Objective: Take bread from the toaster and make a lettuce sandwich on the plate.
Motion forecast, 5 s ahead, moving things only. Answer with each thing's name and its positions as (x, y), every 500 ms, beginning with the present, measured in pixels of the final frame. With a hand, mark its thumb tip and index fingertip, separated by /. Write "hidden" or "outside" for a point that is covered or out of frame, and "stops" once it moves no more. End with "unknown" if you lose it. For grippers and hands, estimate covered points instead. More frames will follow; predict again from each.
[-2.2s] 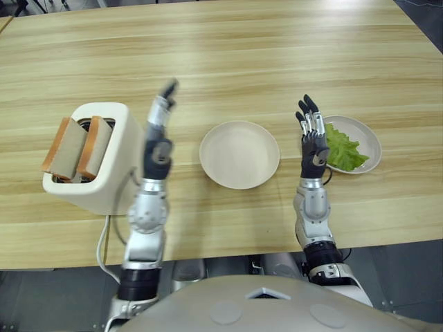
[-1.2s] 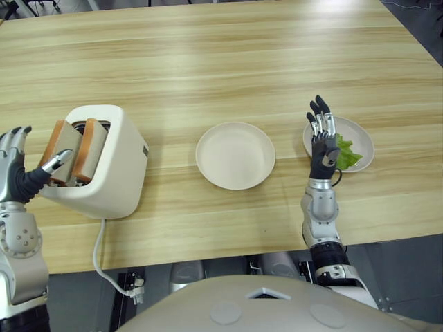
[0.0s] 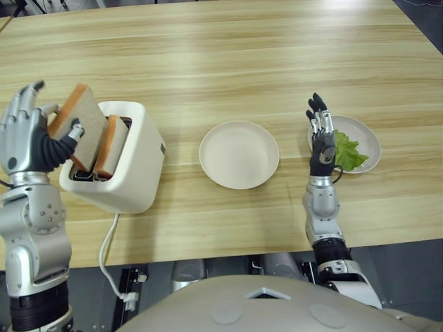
slice of white bread: (79, 128) (72, 99) (177, 126) (248, 148) (250, 157) (248, 156) (246, 156) (244, 155) stops
slice of white bread: (111, 148) (112, 147) (112, 146) (115, 144) (119, 141) (119, 141) (115, 142) (114, 142) (110, 143) stops
green lettuce leaf: (342, 149) (341, 147) (341, 145) (343, 143) (346, 142) (341, 137) (307, 118) (252, 122) (233, 135) (229, 144) (231, 153)
white toaster: (114, 157) (114, 157) (115, 156) (117, 154) (121, 152) (121, 150) (118, 152) (116, 152) (113, 154) stops
left robot hand: (77, 122)/(58, 109) (62, 98)/(52, 87) (173, 117)/(167, 105) (248, 136)/(244, 122) (250, 138)/(246, 120) (248, 110)/(240, 78) (225, 97)/(210, 49) (144, 78)/(87, 0) (105, 104)/(59, 46) (130, 139)/(101, 107) (135, 141)/(107, 110)
right robot hand: (330, 150)/(315, 93) (346, 135)/(372, 92) (339, 144)/(365, 110) (335, 152)/(358, 124) (339, 153)/(351, 127) (341, 146)/(348, 125) (317, 123)/(320, 109) (263, 116)/(263, 104) (239, 129)/(237, 119) (232, 142)/(229, 133) (233, 166)/(229, 147)

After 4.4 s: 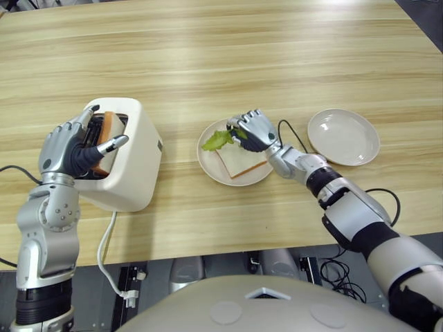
slice of white bread: (109, 144) (108, 144) (108, 144) (109, 144) (107, 144) (108, 144) (114, 133) (113, 99) (149, 97) (193, 119) (196, 123)
green lettuce leaf: (228, 140) (231, 154) (232, 149) (233, 145) stops
left robot hand: (128, 138)/(99, 107) (134, 141)/(107, 110) (135, 140)/(106, 108) (110, 136)/(75, 107) (107, 142)/(84, 122) (107, 145)/(94, 131) (114, 129)/(102, 115) (110, 83)/(99, 70) (147, 78)/(139, 67) (194, 103)/(188, 92) (197, 106)/(192, 97)
right robot hand: (233, 134)/(229, 124) (232, 163)/(229, 152) (237, 172)/(231, 132) (257, 137)/(254, 86) (263, 135)/(265, 82) (268, 133)/(273, 80) (266, 137)/(272, 87) (263, 154)/(271, 116) (256, 162)/(265, 130) (249, 160)/(258, 129) (247, 160)/(255, 129)

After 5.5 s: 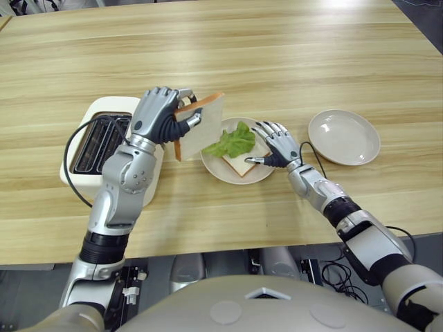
slice of white bread: (199, 127) (202, 129) (202, 131) (202, 132) (203, 133) (203, 134) (203, 134) (202, 135) (203, 135) (202, 133) (234, 121)
green lettuce leaf: (233, 142) (233, 142) (232, 140) (235, 141) (239, 142) (242, 142) (243, 144) (243, 145) (243, 147) stops
left robot hand: (201, 110)/(195, 100) (205, 113)/(199, 104) (204, 116)/(199, 107) (204, 116)/(199, 108) (205, 117)/(199, 110) (205, 118)/(199, 111) (205, 119)/(199, 111) (204, 119)/(199, 112) (205, 120)/(199, 112) (204, 118)/(199, 110) (227, 101)/(224, 96)
right robot hand: (245, 160)/(252, 129) (253, 150)/(254, 132) (248, 148)/(248, 133) (252, 150)/(252, 136) (257, 152)/(256, 139) (262, 154)/(260, 141) (263, 154)/(261, 141) (265, 155)/(263, 142) (257, 162)/(259, 136) (254, 161)/(258, 127) (280, 133)/(292, 86)

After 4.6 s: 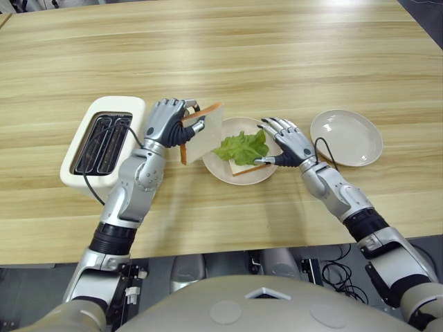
slice of white bread: (201, 133) (242, 118) (246, 138) (250, 148) (251, 149) (251, 150) (246, 146) (246, 140) (246, 146) (250, 145) (250, 144)
white toaster: (113, 152) (120, 150) (120, 150) (120, 149) (121, 149) (123, 148) stops
left robot hand: (204, 118)/(199, 110) (233, 97)/(230, 93) (239, 117)/(236, 113) (244, 128)/(241, 125) (245, 131)/(242, 127) (244, 133)/(240, 129) (239, 131)/(234, 123) (242, 116)/(234, 100) (240, 79)/(202, 0) (230, 109)/(212, 47) (223, 172)/(230, 166)
right robot hand: (254, 160)/(258, 125) (287, 127)/(301, 76) (282, 135)/(295, 86) (278, 140)/(290, 91) (270, 152)/(275, 104) (252, 176)/(247, 131) (239, 182)/(233, 146) (239, 171)/(234, 138) (242, 176)/(238, 147) (271, 125)/(267, 111) (289, 164)/(280, 168)

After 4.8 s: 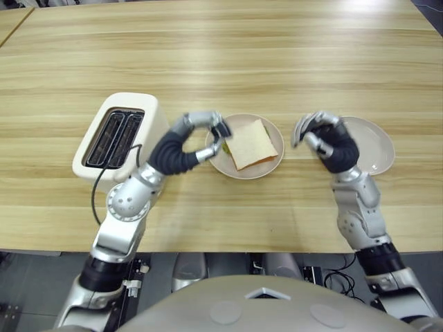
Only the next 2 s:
slice of white bread: (251, 148) (250, 147) (247, 132) (246, 118) (247, 109)
slice of white bread: (251, 145) (249, 144) (246, 128) (245, 115) (246, 107)
green lettuce leaf: (243, 142) (242, 142) (240, 126) (241, 113) (243, 104)
round beige plate: (245, 147) (244, 146) (241, 128) (242, 115) (244, 107)
left robot hand: (221, 142)/(229, 135) (224, 217)/(232, 212) (230, 178)/(234, 171) (228, 150)/(230, 142) (223, 134)/(223, 124)
right robot hand: (307, 136)/(293, 145) (263, 205)/(260, 203) (256, 174)/(253, 169) (254, 152)/(252, 145) (255, 140)/(253, 132)

